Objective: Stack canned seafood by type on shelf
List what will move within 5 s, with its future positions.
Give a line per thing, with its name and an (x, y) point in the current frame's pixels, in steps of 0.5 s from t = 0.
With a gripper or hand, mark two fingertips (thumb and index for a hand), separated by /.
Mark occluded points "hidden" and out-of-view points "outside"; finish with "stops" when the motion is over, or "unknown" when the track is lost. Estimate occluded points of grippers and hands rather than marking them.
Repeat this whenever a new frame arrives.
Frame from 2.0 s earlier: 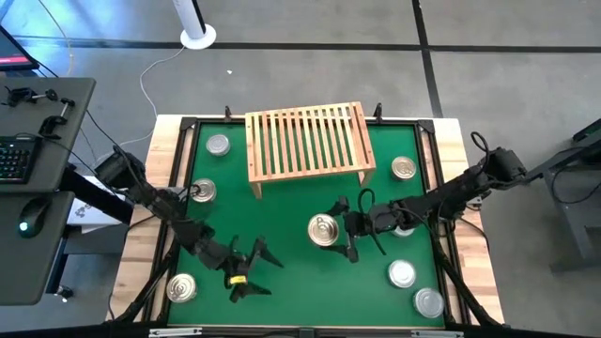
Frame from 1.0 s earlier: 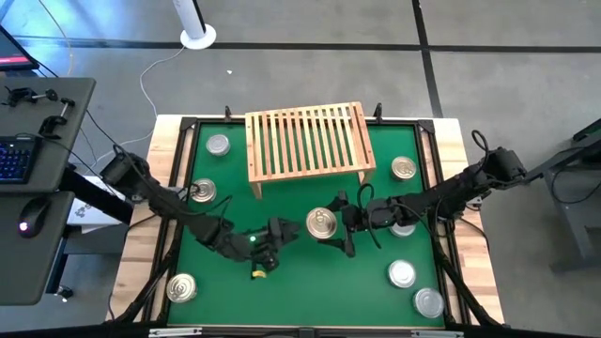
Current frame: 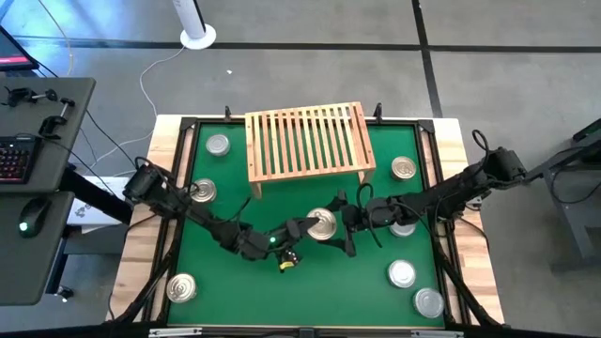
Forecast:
pink can with pull-tab lid: (321, 224) (316, 219) (309, 209) (293, 181) (286, 179) (285, 180) (283, 180) (280, 180) (276, 181) (277, 175) (278, 176)
robot's left gripper: (319, 220)/(318, 222) (316, 222)/(314, 224) (306, 191)/(306, 197) (286, 167)/(288, 176) (282, 172)/(283, 180) (282, 173)/(282, 180) (283, 173)/(283, 181) (282, 172)/(282, 183) (279, 169)/(278, 182) (279, 164)/(278, 171) (282, 168)/(282, 175)
robot's right gripper: (317, 241)/(314, 214) (319, 239)/(318, 213) (320, 233)/(321, 207) (313, 217)/(318, 189) (305, 192)/(310, 170) (303, 184)/(302, 163) (294, 192)/(288, 171) (286, 195)/(279, 176) (283, 189)/(280, 172) (283, 186)/(282, 168) (282, 193)/(279, 170)

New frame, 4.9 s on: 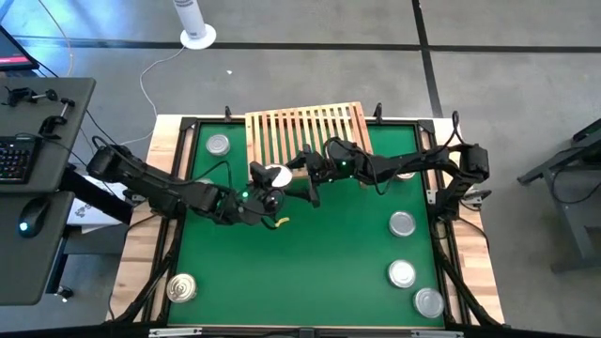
pink can with pull-tab lid: (278, 177) (278, 175) (278, 174) (278, 175) (279, 176) (280, 177) (276, 175) (272, 175) (273, 174) (271, 158) (267, 143)
robot's left gripper: (282, 168)/(281, 176) (284, 166)/(283, 173) (282, 164)/(282, 171) (283, 165)/(283, 173) (284, 166)/(284, 174) (285, 168)/(285, 176) (266, 162)/(268, 172) (263, 164)/(265, 175) (270, 168)/(270, 180) (253, 153)/(257, 169) (219, 142)/(232, 159)
robot's right gripper: (282, 191)/(280, 169) (283, 189)/(276, 170) (288, 187)/(281, 168) (292, 189)/(294, 166) (288, 185)/(293, 168) (284, 189)/(285, 177) (288, 181)/(288, 169) (278, 185)/(277, 174) (271, 191)/(270, 178) (279, 179)/(278, 168) (263, 145)/(261, 135)

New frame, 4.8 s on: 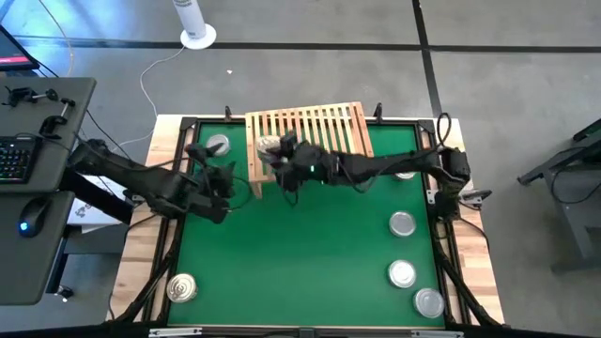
pink can with pull-tab lid: (269, 148) (264, 135) (259, 121) (255, 110) (255, 109) (254, 111) (254, 114) (268, 120) (269, 120) (267, 116) (267, 115)
human hand: outside outside outside (278, 335)/(260, 326) (275, 330)/(258, 315) (275, 328)/(258, 311) (279, 329)/(262, 311) (306, 336)/(291, 326) (308, 336)/(292, 329) (299, 335)/(281, 320) outside
robot's left gripper: (223, 142)/(234, 159) (220, 143)/(232, 160) (220, 143)/(233, 161) (209, 136)/(223, 152) (202, 131)/(218, 147) (203, 132)/(219, 149) (203, 132)/(219, 149) (205, 135)/(220, 152) (205, 135)/(220, 151) (205, 134)/(220, 151) (226, 161)/(237, 179)
robot's right gripper: (269, 160)/(268, 149) (257, 135)/(255, 124) (251, 125)/(248, 113) (257, 121)/(253, 109) (259, 118)/(255, 108) (257, 126)/(252, 114) (261, 131)/(255, 115) (279, 133)/(274, 114) (277, 138)/(275, 121) (264, 131)/(264, 115) (281, 133)/(280, 115)

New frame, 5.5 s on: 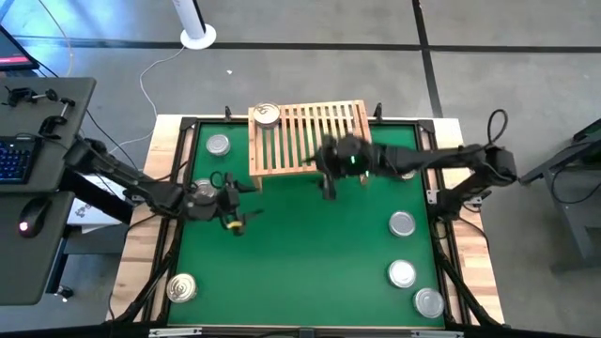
silver can: (402, 224) (402, 224) (402, 224) (402, 224) (402, 224) hidden (346, 223) (330, 224) (309, 226) (297, 228) (295, 230)
robot's left gripper: (260, 189)/(264, 208) (258, 168)/(266, 185) (258, 166)/(265, 182) (259, 176)/(265, 194) (261, 191)/(265, 209) (261, 189)/(265, 208) (262, 190)/(267, 208) (268, 205)/(268, 224) (280, 223)/(279, 241) (288, 221)/(288, 237) (287, 222)/(287, 238)
robot's right gripper: (302, 178)/(303, 162) (310, 198)/(314, 183) (318, 181)/(323, 167) (319, 199)/(322, 184) (360, 229)/(363, 214) (400, 239)/(412, 222) (357, 241)/(367, 224) (329, 227)/(334, 204) (313, 236)/(315, 213) (299, 241)/(299, 219) (295, 242)/(296, 221)

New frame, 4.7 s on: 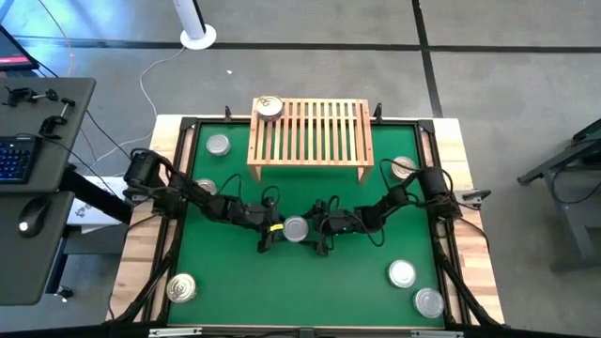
robot's left gripper: (288, 221)/(288, 238) (284, 220)/(284, 237) (277, 215)/(278, 232) (280, 215)/(281, 232) (280, 216)/(280, 233) (280, 216)/(280, 233) (279, 216)/(280, 233) (280, 214)/(281, 231) (282, 216)/(282, 233) (298, 224)/(296, 238) (298, 228)/(297, 239)

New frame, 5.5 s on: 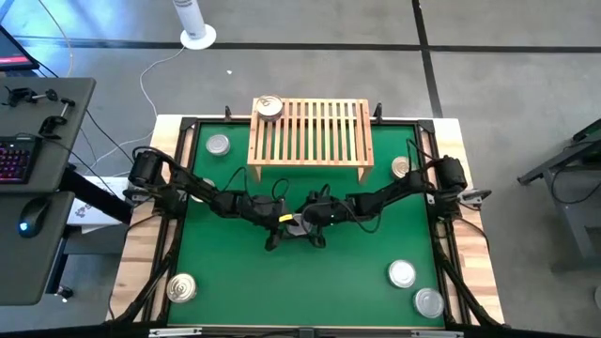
silver can: (299, 225) (298, 226) (299, 227) (300, 228) (301, 228) (302, 228) (302, 229) (303, 229) (312, 228) (313, 229) (305, 228)
robot's left gripper: (297, 228)/(296, 239) (297, 228)/(296, 239) (298, 228)/(296, 239) (297, 225)/(295, 237) (286, 227)/(285, 238) (290, 228)/(289, 239) (289, 225)/(289, 237) (273, 205)/(275, 217) (276, 210)/(277, 222) (288, 224)/(288, 235) (292, 223)/(292, 235)
robot's right gripper: (296, 235)/(296, 213) (295, 236)/(295, 214) (296, 236)/(295, 213) (302, 237)/(303, 213) (308, 234)/(309, 211) (303, 240)/(301, 217) (302, 239)/(301, 217) (303, 239)/(302, 217) (309, 239)/(308, 217) (315, 245)/(314, 223) (321, 242)/(321, 221)

